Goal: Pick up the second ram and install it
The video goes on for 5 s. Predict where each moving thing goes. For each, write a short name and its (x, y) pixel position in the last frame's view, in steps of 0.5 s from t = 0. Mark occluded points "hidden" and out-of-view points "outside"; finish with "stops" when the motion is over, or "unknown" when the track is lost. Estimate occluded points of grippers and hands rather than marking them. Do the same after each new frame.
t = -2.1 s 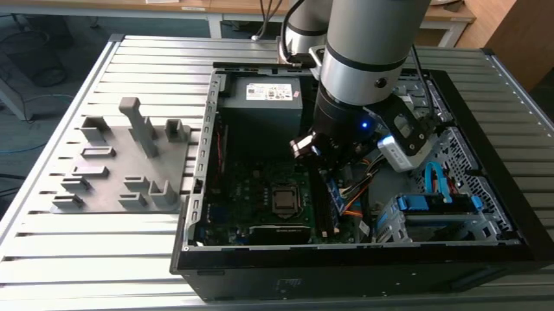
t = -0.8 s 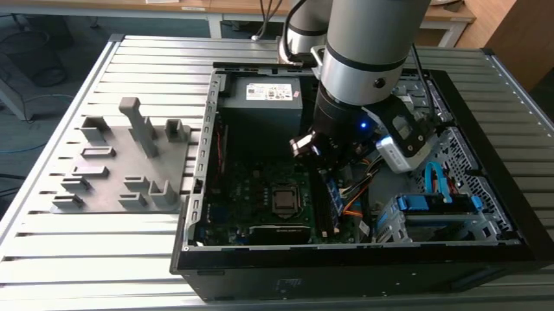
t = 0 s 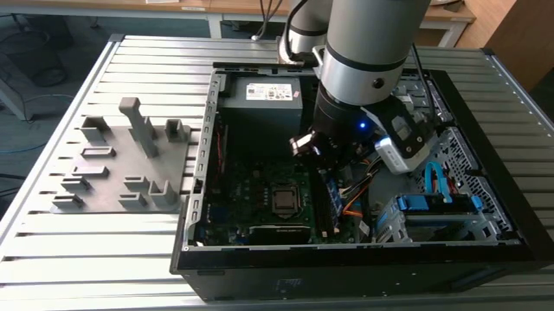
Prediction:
blue RAM stick: (327, 176) (327, 176) (327, 176) (327, 177) (327, 178) (327, 178) (327, 179) (327, 179) (327, 183) (327, 187) (325, 191)

